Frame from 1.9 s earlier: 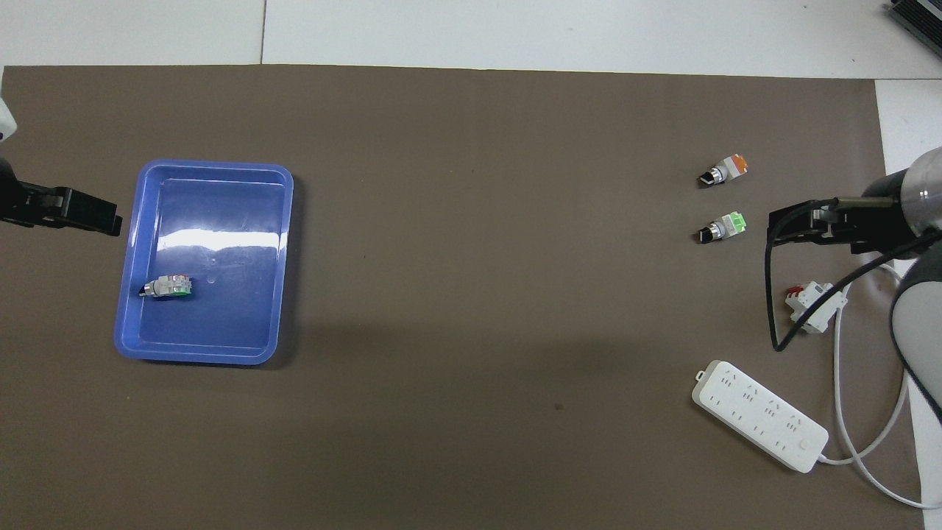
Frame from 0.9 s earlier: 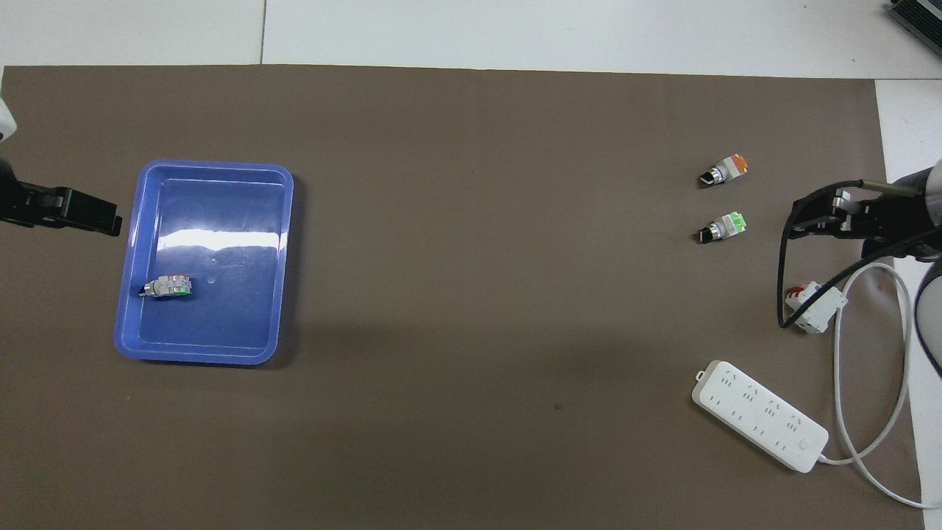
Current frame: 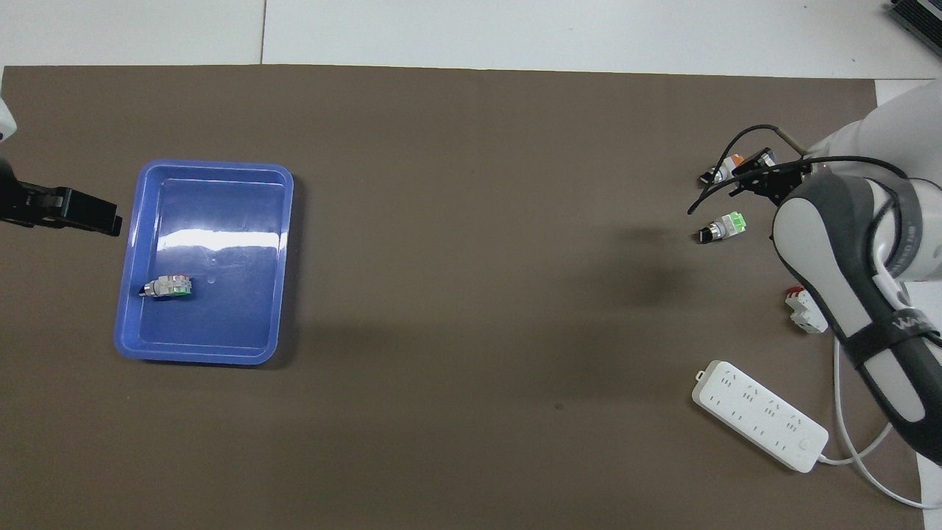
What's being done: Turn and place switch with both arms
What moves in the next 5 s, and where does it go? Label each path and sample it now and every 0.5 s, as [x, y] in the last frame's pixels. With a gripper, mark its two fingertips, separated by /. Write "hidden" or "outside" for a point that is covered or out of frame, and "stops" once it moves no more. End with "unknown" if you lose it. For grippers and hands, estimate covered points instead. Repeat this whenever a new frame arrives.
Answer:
green-backed rotary switch: [723, 228] [723, 228] [723, 228] [723, 228] [720, 228] [710, 232] [681, 236] [648, 249] [586, 275] [543, 297] [533, 302]
robot's left gripper: [105, 224]/[22, 215] [105, 224]/[22, 215] [105, 224]/[22, 215] [105, 224]/[22, 215] [105, 224]/[22, 215] [105, 224]/[22, 215] [125, 232]/[44, 222] [247, 248]/[193, 244] [359, 253]/[324, 248] [460, 287]/[430, 277] [479, 304]/[453, 293]
robot's right gripper: [757, 235]/[722, 196] [743, 242]/[716, 204] [734, 244]/[712, 206] [720, 245]/[704, 210] [720, 239]/[712, 218] [712, 241]/[704, 221] [679, 248]/[669, 225] [647, 265]/[638, 237] [589, 293]/[580, 261] [546, 314]/[537, 282] [541, 317]/[531, 285]

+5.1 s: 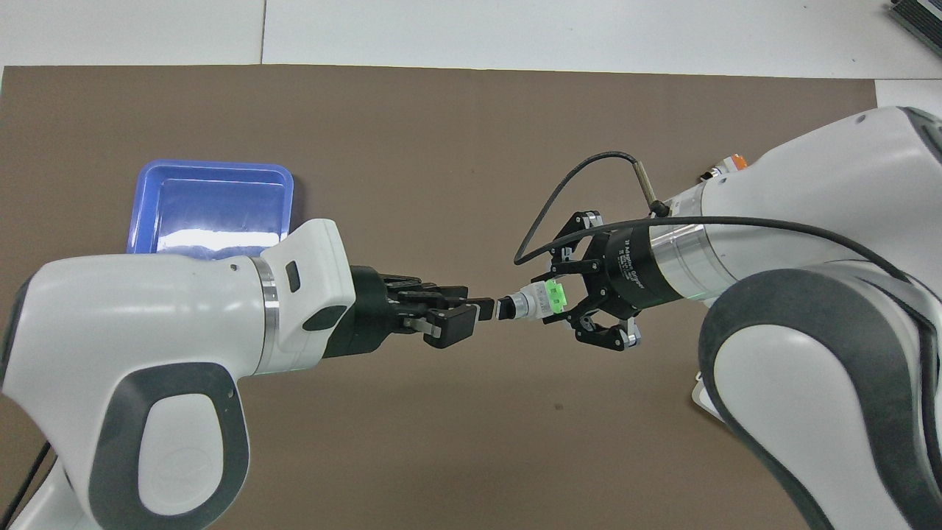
robot's left gripper: [483, 306]/[458, 294] [502, 306]/[479, 294] [498, 305]/[480, 295] [496, 304]/[490, 301] [496, 304]/[490, 301] [492, 312]/[485, 311] [489, 313]/[483, 315] [488, 311]/[484, 316] stops

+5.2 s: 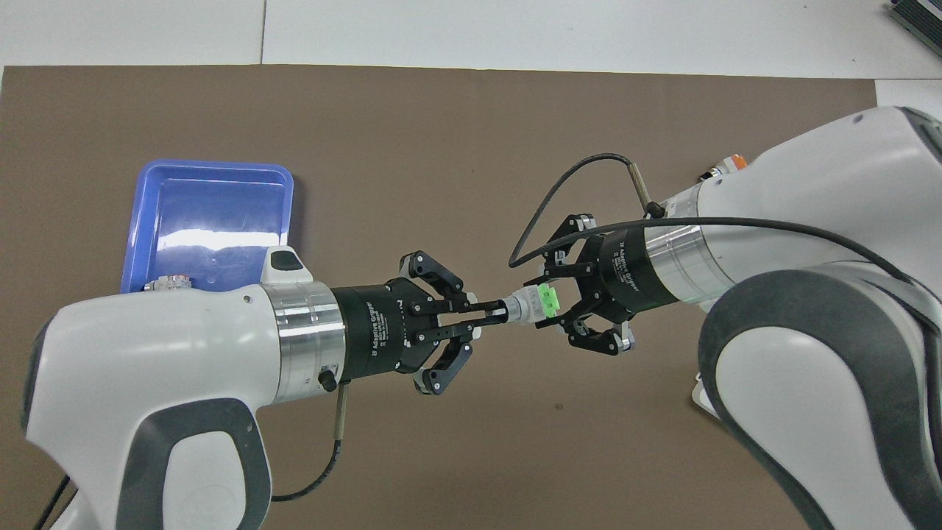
green-backed rotary switch: [527, 305] [500, 295] [462, 280] [373, 275] [274, 295] [228, 308] [239, 304] stops
robot's left gripper: [486, 305]/[487, 314] [474, 296]/[476, 305] [443, 285]/[443, 293] [345, 265]/[342, 272] [236, 279]/[230, 283] [195, 300]/[188, 301] [214, 288]/[191, 293] [169, 266]/[119, 272] [126, 267]/[61, 269] [130, 266]/[44, 261] unknown
robot's right gripper: [533, 322]/[524, 289] [542, 328]/[528, 277] [556, 327]/[538, 270] [631, 299]/[587, 237] [735, 251]/[671, 217] [817, 230]/[741, 218] [833, 236]/[755, 229] [826, 243]/[749, 237] stops

